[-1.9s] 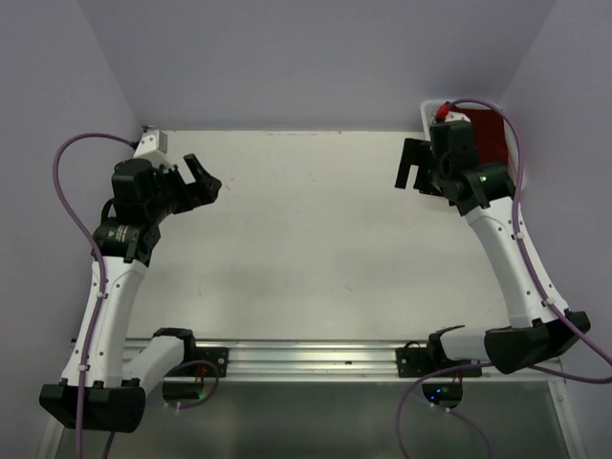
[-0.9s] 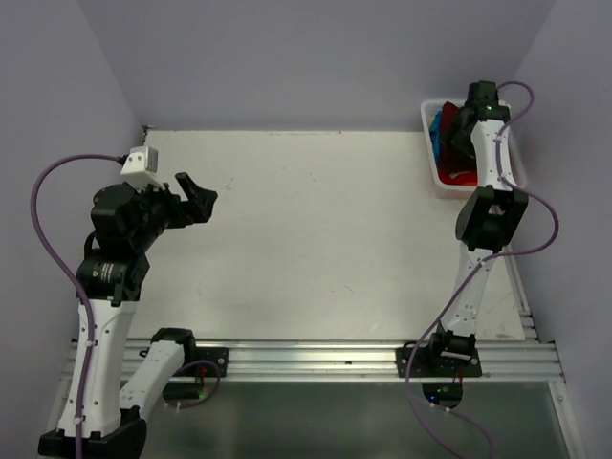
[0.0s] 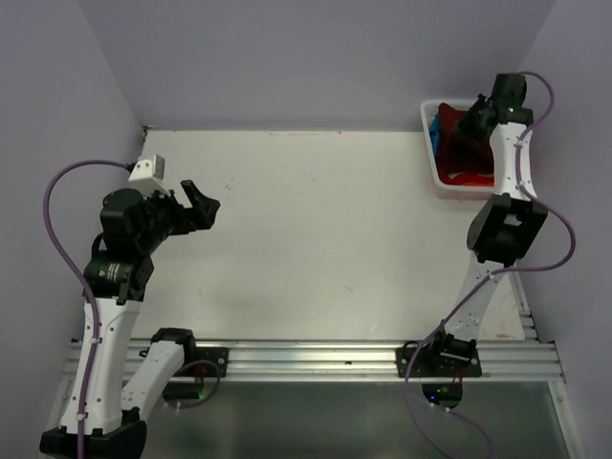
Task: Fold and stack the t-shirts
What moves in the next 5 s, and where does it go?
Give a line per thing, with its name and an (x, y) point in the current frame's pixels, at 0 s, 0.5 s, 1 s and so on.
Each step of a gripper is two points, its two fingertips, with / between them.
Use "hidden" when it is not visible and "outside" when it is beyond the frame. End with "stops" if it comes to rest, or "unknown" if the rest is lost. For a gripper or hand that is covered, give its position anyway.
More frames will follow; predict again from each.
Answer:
dark red t-shirt: (468, 141) (366, 169) (313, 219) (322, 250) (329, 249) stops
robot's left gripper: (185, 206)/(218, 202) (191, 208)/(223, 206) (193, 215)/(225, 212) (201, 227)/(231, 225) (246, 265)/(271, 270) (297, 266)/(322, 288) (308, 266)/(333, 284) (329, 268)/(356, 283) (329, 274)/(355, 286) (300, 274)/(331, 282) (280, 298)/(309, 303)
robot's right gripper: (453, 131)/(453, 131) (390, 84)/(390, 84) (333, 148)/(333, 148) (340, 186)/(340, 186) (349, 194)/(349, 194) (348, 196)/(348, 196) (349, 196)/(349, 196) (349, 196)/(349, 196) (351, 198)/(351, 198) stops

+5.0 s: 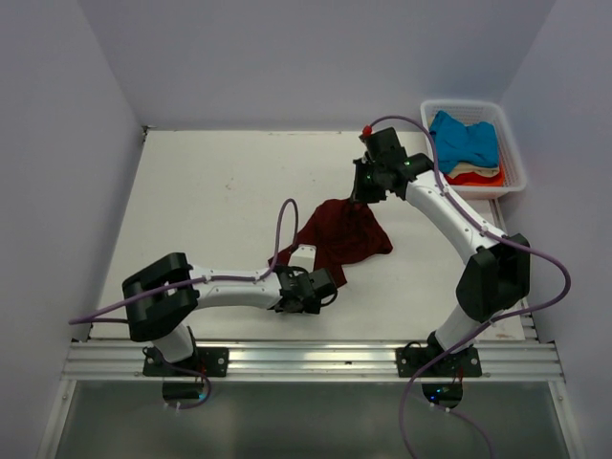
dark red t-shirt: (329, 250) (329, 251) (328, 250) (323, 250) (292, 247) (283, 240) (272, 214) (271, 212) (270, 198) (266, 197) (264, 207)
robot's left gripper: (280, 299)/(309, 303) (288, 301)/(302, 302) (288, 296)/(288, 296) (279, 229)/(279, 229) (246, 193)/(246, 193) (267, 165)/(267, 165) (258, 127)/(258, 127) (265, 124)/(265, 124) (260, 125)/(260, 125) (239, 129)/(239, 129) (229, 132)/(229, 132)
robot's right gripper: (352, 201)/(352, 201) (354, 205)/(354, 205) (356, 211)/(356, 211) (361, 224)/(364, 224) (350, 240)/(369, 241) (290, 277)/(305, 271) (293, 253)/(312, 245) (264, 279)/(284, 269) (241, 244)/(264, 237) (279, 234)/(279, 234) (324, 214)/(324, 214)

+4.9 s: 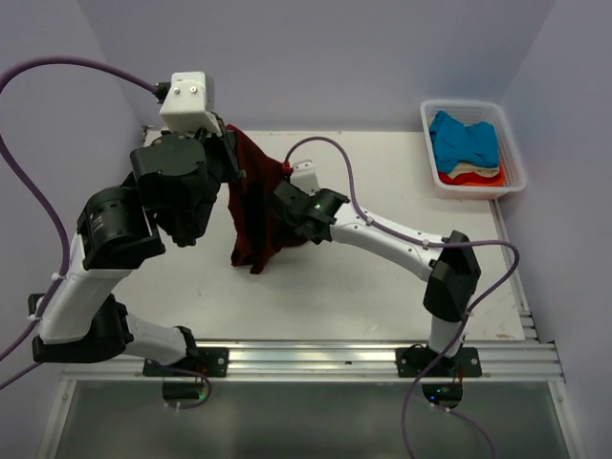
dark red t-shirt: (265, 205) (262, 216) (268, 213) (267, 215) (267, 219) (289, 230) (295, 235) (286, 243) (279, 251) stops
robot's left gripper: (232, 131)/(232, 131) (230, 132)/(230, 132) (246, 130)/(246, 130) (246, 133)/(246, 133) (234, 139)/(234, 139) (230, 144)/(230, 144) (221, 155)/(221, 155) (228, 168)/(228, 168) (219, 168)/(219, 168) stops
robot's right gripper: (316, 219)/(316, 219) (292, 236)/(320, 231) (250, 290)/(277, 275) (249, 272)/(277, 259) (278, 260)/(278, 260) (323, 221)/(324, 221) (375, 200)/(384, 201) (360, 251)/(383, 245) (334, 280)/(355, 273) (344, 275)/(356, 273) (352, 282)/(365, 280)

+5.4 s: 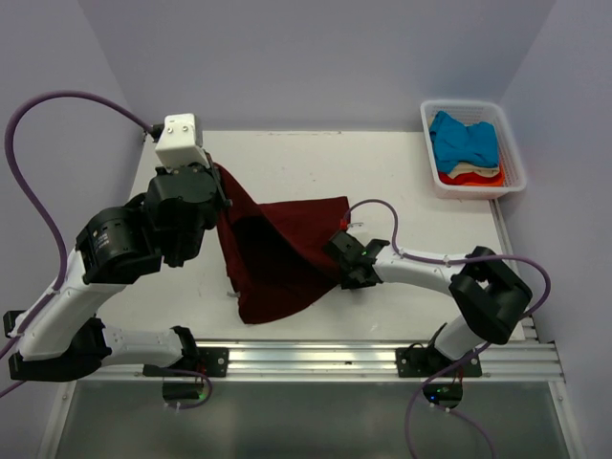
dark red t-shirt: (277, 251) (277, 251) (285, 248) (299, 240) (302, 231) (302, 224) (305, 199) (303, 159) (307, 155) (306, 153) (297, 149)
robot's left gripper: (216, 169)/(216, 169) (215, 170)/(215, 170) (215, 173)/(215, 173) (215, 149)/(215, 149) (192, 116)/(192, 116) (138, 97)/(138, 97) (240, 84)/(240, 84) (192, 58)/(192, 58) (162, 62)/(162, 62) (204, 25)/(204, 25) (187, 52)/(187, 52)
robot's right gripper: (349, 283)/(361, 281) (348, 280)/(348, 280) (361, 239)/(361, 239) (403, 161)/(403, 161) (455, 128)/(455, 128) (474, 118)/(474, 118) (424, 108)/(424, 108) (423, 81)/(423, 81) (481, 97)/(481, 97) (424, 70)/(424, 70) (422, 75)/(422, 75)

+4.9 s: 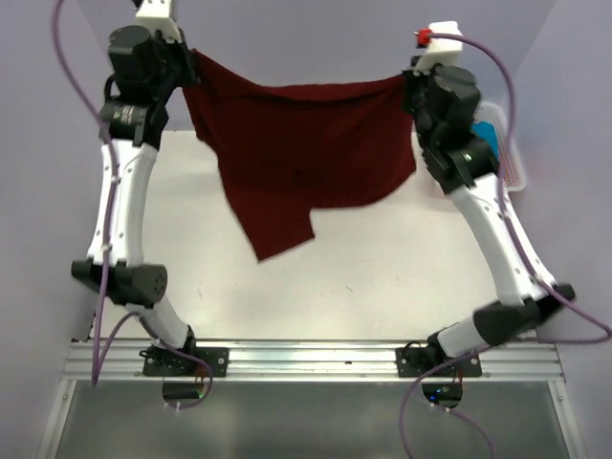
dark red t-shirt: (296, 148) (302, 156) (302, 202) (305, 166) (312, 178) (316, 200) (316, 207) (316, 212) (316, 208) (318, 206) (318, 204)
robot's left gripper: (193, 53)/(193, 53) (134, 94)/(134, 94) (210, 42)/(210, 42) (202, 90)/(202, 90) (221, 191)/(221, 191) (224, 217)/(224, 217) (222, 246)/(222, 246) (226, 241)/(226, 241) (220, 231)/(220, 231) (222, 222)/(222, 222) (225, 214)/(225, 214)
robot's right gripper: (415, 73)/(415, 73) (489, 125)/(489, 125) (414, 86)/(414, 86) (422, 108)/(422, 108) (417, 190)/(417, 190) (416, 217)/(416, 217) (420, 237)/(420, 237) (410, 248)/(410, 248) (421, 247)/(421, 247) (418, 234)/(418, 234) (415, 225)/(415, 225)

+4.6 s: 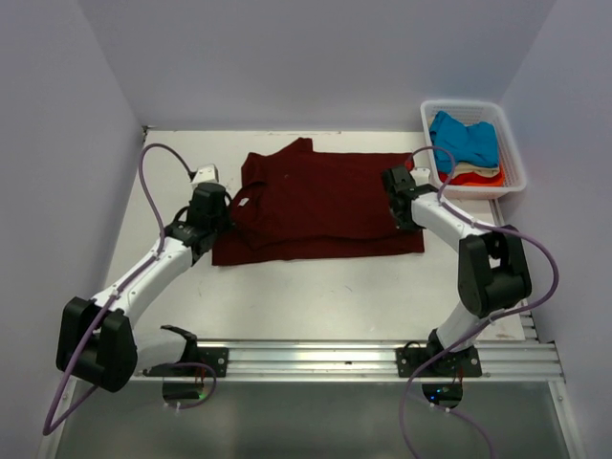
robot's left gripper: (223, 217)/(223, 217) (225, 215)/(225, 215) (227, 214)/(227, 214) (230, 208)/(230, 208) (231, 208)/(231, 208) (235, 205)/(235, 205) (235, 204)/(236, 204) (217, 193)/(249, 189) (225, 233)/(256, 229) (246, 234)/(254, 233) (261, 215)/(262, 215)
robot's right gripper: (416, 226)/(416, 226) (416, 225)/(416, 225) (421, 228)/(421, 228) (419, 224)/(419, 224) (419, 224)/(419, 224) (419, 224)/(419, 224) (420, 224)/(420, 224) (418, 223)/(418, 223) (411, 220)/(431, 224) (407, 245)/(407, 245) (404, 249)/(404, 249)

